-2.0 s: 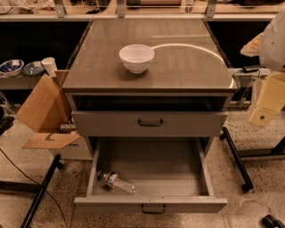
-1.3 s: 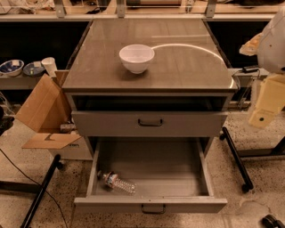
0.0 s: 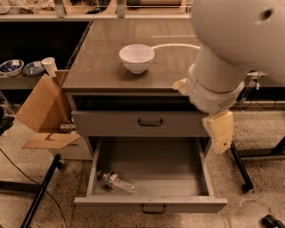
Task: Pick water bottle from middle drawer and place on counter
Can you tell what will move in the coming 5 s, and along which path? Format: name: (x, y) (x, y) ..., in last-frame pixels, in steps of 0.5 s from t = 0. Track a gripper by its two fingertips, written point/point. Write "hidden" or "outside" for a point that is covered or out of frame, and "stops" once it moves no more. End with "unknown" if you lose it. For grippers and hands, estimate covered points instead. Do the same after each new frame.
robot gripper with yellow fingers: (173, 87)/(219, 152) (159, 106)/(211, 161) (150, 115)/(200, 167) (150, 121)/(186, 178) (157, 126)/(179, 187) (155, 130)/(167, 190) (154, 134)/(156, 192) (151, 138)/(152, 194) (150, 138)/(151, 194) (143, 140)/(144, 192) (136, 140)/(136, 188)

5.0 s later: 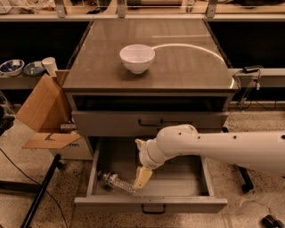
clear plastic water bottle: (118, 182) (118, 182) (118, 182) (118, 182) (118, 182) (118, 182) (118, 182) (118, 182) (120, 180) (124, 176) (126, 173)
robot gripper with yellow fingers: (136, 140)/(136, 188) (130, 145)/(129, 188) (125, 149)/(123, 190) (124, 153)/(120, 193) (124, 154)/(118, 193) (124, 155)/(117, 193) (125, 155)/(117, 193) (125, 156)/(117, 193) (125, 159)/(119, 190) (125, 164)/(122, 184) (126, 165)/(124, 181)

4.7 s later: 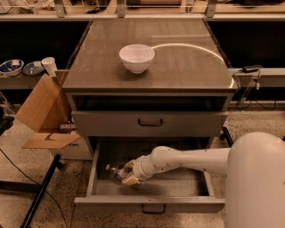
clear plastic water bottle: (125, 174) (127, 173) (129, 172) (131, 171) (135, 173) (139, 175) (143, 183) (147, 186) (150, 171) (152, 155) (156, 140)
robot gripper with yellow fingers: (125, 166)/(122, 182) (127, 165)/(124, 180) (128, 164)/(126, 179) (131, 163)/(129, 178) (134, 163)/(133, 180) (137, 165)/(138, 182) (140, 171)/(141, 193) (141, 173)/(143, 199) (142, 158)/(143, 186) (144, 140)/(145, 170) (148, 124)/(149, 156)

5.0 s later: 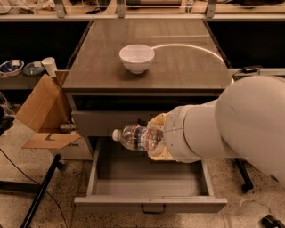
clear plastic water bottle: (156, 140) (155, 132) (155, 109) (155, 78) (151, 44) (156, 41) (164, 44) (172, 47) (177, 49) (182, 51) (184, 53)
robot gripper with yellow fingers: (148, 124)/(149, 156) (147, 116)/(148, 148) (147, 92)/(149, 123) (147, 60)/(151, 91) (144, 28)/(149, 55) (151, 26)/(153, 50) (161, 30)/(160, 51) (170, 35)/(167, 54) (175, 37)/(171, 54) (179, 40)/(174, 56) (181, 42)/(175, 57)

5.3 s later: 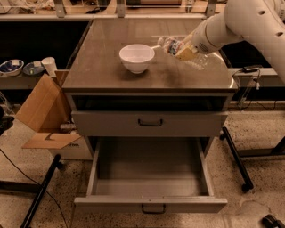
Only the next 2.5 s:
clear plastic water bottle: (184, 53) (185, 53) (185, 53) (186, 53) (188, 56) (189, 60)
robot gripper with yellow fingers: (182, 42)/(175, 57) (182, 42)/(176, 57) (183, 42)/(177, 57) (184, 42)/(178, 57) (187, 38)/(177, 59) (190, 35)/(175, 61)

